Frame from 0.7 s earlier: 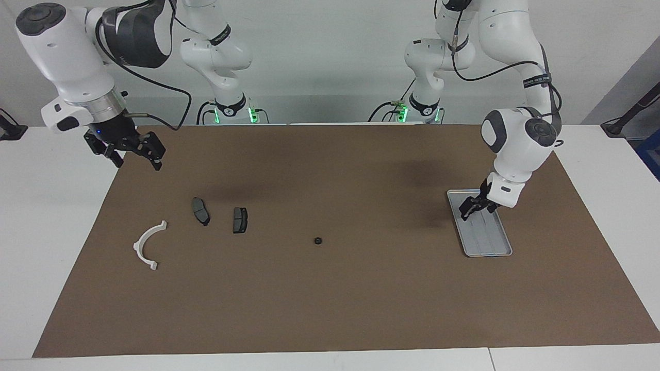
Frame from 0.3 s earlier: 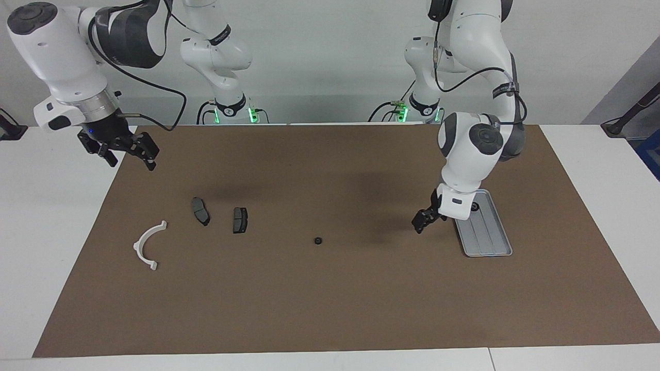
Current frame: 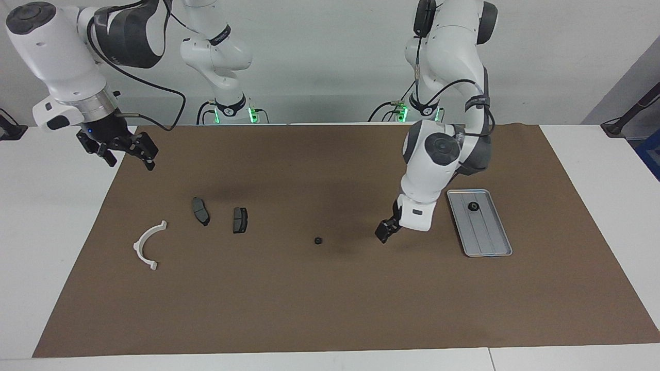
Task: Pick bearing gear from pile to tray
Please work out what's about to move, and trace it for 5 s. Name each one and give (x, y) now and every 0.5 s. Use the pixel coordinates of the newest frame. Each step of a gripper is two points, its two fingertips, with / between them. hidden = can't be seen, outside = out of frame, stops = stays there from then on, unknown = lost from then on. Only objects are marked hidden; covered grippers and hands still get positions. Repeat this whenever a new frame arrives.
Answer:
small black bearing gear: (318, 240) (318, 240) hidden hidden hidden hidden hidden hidden hidden (400, 215) (455, 209)
robot's left gripper: (371, 246)/(394, 231) (331, 264)/(353, 247) (318, 258)/(341, 242) (311, 252)/(332, 237) (313, 250)/(329, 238) (310, 249)/(326, 237) (311, 248)/(323, 239) (316, 246)/(322, 241) (347, 237)/(352, 232) (415, 213)/(421, 210) (465, 217)/(470, 215)
robot's right gripper: (115, 164)/(150, 168) (117, 164)/(152, 168) (135, 165)/(170, 168) (150, 165)/(187, 166) (145, 162)/(183, 163) (139, 160)/(176, 162) (137, 159)/(174, 161) (137, 161)/(175, 163) (142, 155)/(179, 157) stops

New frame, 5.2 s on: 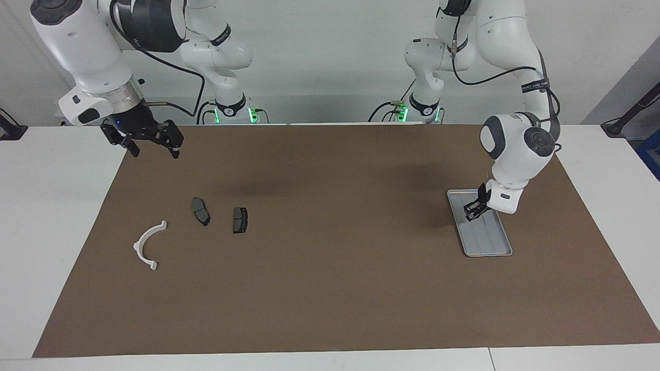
small black bearing gear: (469, 215) (479, 220) (476, 226) stops
robot's left gripper: (472, 220)/(478, 218) (481, 222)/(487, 220) (478, 230)/(484, 228) (476, 232)/(484, 229) (485, 231)/(509, 221) (498, 188)/(523, 178) (499, 164)/(524, 155) (490, 163)/(516, 155) (494, 160)/(522, 155) stops
robot's right gripper: (137, 154)/(174, 156) (136, 154)/(172, 156) (135, 154)/(172, 156) (134, 155)/(171, 157) (134, 155)/(171, 157) (134, 155)/(171, 157) (134, 155)/(171, 157) (134, 155)/(171, 157) (133, 160)/(170, 162) (150, 168)/(187, 168) (135, 166)/(171, 168)

